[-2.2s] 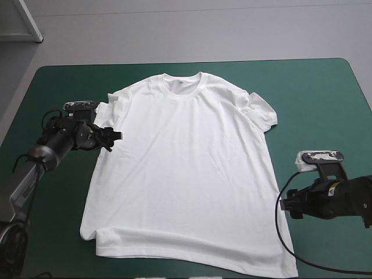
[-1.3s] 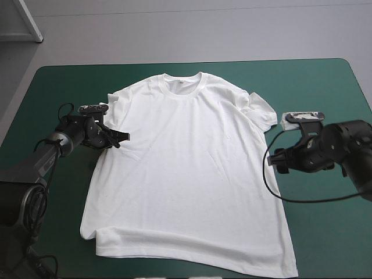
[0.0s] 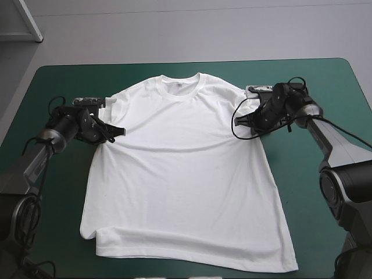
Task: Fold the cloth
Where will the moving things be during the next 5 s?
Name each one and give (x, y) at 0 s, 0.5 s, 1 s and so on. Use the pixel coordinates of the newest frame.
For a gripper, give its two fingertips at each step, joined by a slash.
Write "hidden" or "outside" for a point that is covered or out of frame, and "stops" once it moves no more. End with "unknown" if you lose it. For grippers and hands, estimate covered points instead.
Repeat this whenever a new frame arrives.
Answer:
white t-shirt: (186, 172) (183, 117) (172, 71) (191, 90) (191, 100) (192, 116) (195, 136) (192, 174) (194, 179) stops
left gripper: (107, 138)/(105, 138) (65, 80)/(61, 80) (29, 38)/(24, 38) (79, 35)/(75, 35) (101, 65)/(98, 65) (103, 106)/(101, 105) (93, 153)/(91, 153) (91, 216)/(85, 215) (101, 205)/(74, 203) (92, 181)/(62, 182) (87, 197)/(70, 199)
right gripper: (253, 130)/(256, 130) (283, 69)/(286, 69) (311, 33)/(315, 33) (279, 27)/(282, 27) (272, 63)/(274, 63) (277, 111)/(279, 111) (290, 165)/(292, 165) (292, 205)/(297, 204) (277, 192)/(304, 189) (278, 173)/(307, 170) (278, 174)/(307, 171)

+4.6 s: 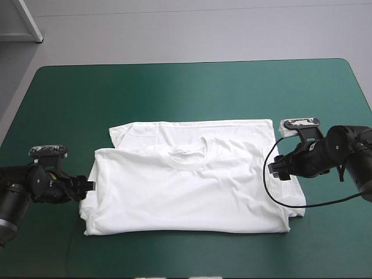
left gripper: (91, 192)/(63, 195) (86, 199)/(73, 201) (81, 199)/(78, 199) (87, 186)/(84, 186) (105, 182)/(99, 181) (121, 194)/(107, 190) (127, 197)/(103, 190) (104, 173)/(73, 169) (100, 171)/(67, 167) (97, 169)/(64, 165) (96, 167)/(64, 164)
right gripper: (278, 173)/(307, 170) (278, 174)/(307, 172) (278, 175)/(307, 172) (278, 173)/(306, 171) (279, 172)/(306, 170) (280, 172)/(308, 170) (283, 175)/(310, 173) (288, 185)/(313, 186) (290, 186)/(314, 189) (297, 188)/(305, 188) (292, 185)/(309, 187)

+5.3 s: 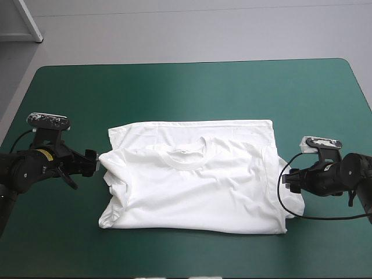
left gripper: (96, 166)/(64, 163) (96, 166)/(64, 163) (96, 166)/(64, 163) (95, 167)/(64, 163) (95, 169)/(65, 165) (95, 171)/(65, 167) (104, 186)/(75, 183) (114, 204)/(86, 201) (120, 216)/(98, 214) (121, 221)/(111, 220) (119, 223)/(117, 223)
right gripper: (288, 184)/(313, 187) (286, 187)/(308, 189) (287, 188)/(290, 188) (300, 188)/(302, 188) (280, 182)/(285, 182) (252, 194)/(271, 191) (257, 206)/(281, 201) (270, 217)/(296, 212) (276, 224)/(303, 219) (273, 225)/(299, 221) (270, 227)/(294, 223)

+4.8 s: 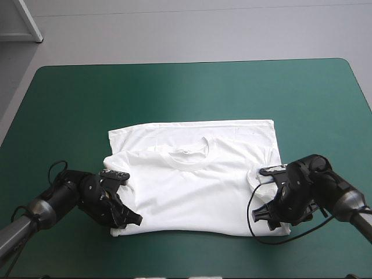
white t-shirt: (197, 178) (196, 178) (196, 179) (192, 156) (188, 148) (185, 140) (181, 134) stops
left gripper: (121, 223)/(118, 223) (117, 224)/(115, 223) (117, 223)/(114, 223) (112, 185)/(109, 184) (117, 159)/(108, 158) (122, 132)/(107, 132) (125, 104)/(102, 105) (157, 121)/(133, 119) (173, 139)/(166, 138) (177, 143)/(175, 142) (177, 143)/(175, 142)
right gripper: (271, 226)/(297, 221) (269, 228)/(289, 225) (278, 228)/(280, 227) (274, 172)/(277, 171) (261, 151)/(270, 149) (248, 130)/(264, 127) (245, 112)/(266, 109) (272, 119)/(297, 119) (266, 124)/(290, 126) (254, 137)/(275, 140) (250, 142)/(267, 144)

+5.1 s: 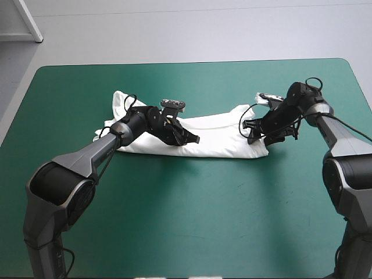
white t-shirt: (180, 134) (177, 132) (168, 127) (160, 128) (154, 126) (148, 132) (146, 132) (145, 132) (148, 132) (184, 129) (262, 122)
left gripper: (177, 143)/(175, 142) (178, 143)/(175, 143) (180, 145)/(177, 144) (167, 149)/(165, 149) (106, 157)/(103, 157) (82, 199)/(79, 199) (78, 209)/(75, 208) stops
right gripper: (249, 143)/(266, 145) (243, 132)/(246, 133) (226, 99)/(229, 100) (197, 99)/(200, 99) (179, 96)/(182, 96) (133, 113)/(136, 113) (140, 112)/(151, 112) (160, 123)/(177, 123) (176, 143)/(189, 142) (217, 137)/(221, 136) (297, 131)/(300, 132)

